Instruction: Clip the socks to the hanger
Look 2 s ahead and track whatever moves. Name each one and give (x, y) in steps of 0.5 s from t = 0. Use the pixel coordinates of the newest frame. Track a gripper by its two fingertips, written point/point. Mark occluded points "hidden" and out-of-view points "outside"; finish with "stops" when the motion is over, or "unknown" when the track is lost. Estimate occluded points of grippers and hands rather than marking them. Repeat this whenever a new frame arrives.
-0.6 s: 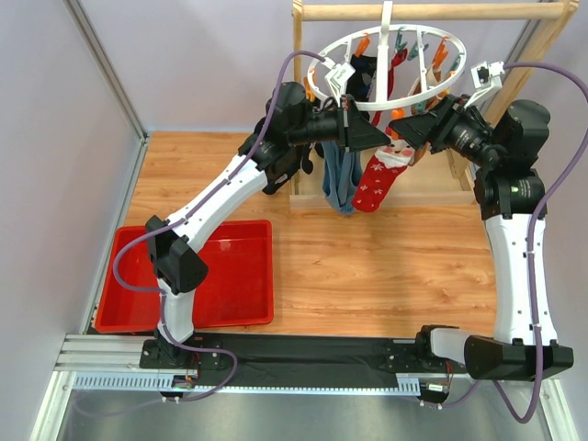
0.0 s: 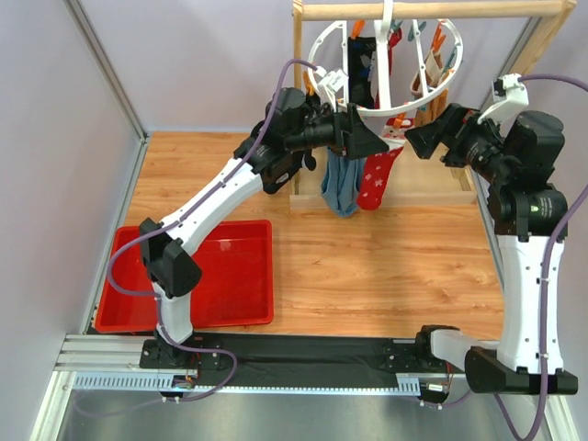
red Santa sock: (381, 166) (407, 157) stops
robot's left gripper: (373, 141)/(388, 146) (281, 182)/(302, 195) (217, 258)/(237, 264) (252, 258)/(256, 268) (252, 259)/(252, 272)
robot's right gripper: (408, 132)/(441, 136) (395, 203)/(426, 212) (347, 268)/(367, 266) (358, 256)/(375, 254) (362, 256)/(381, 260)

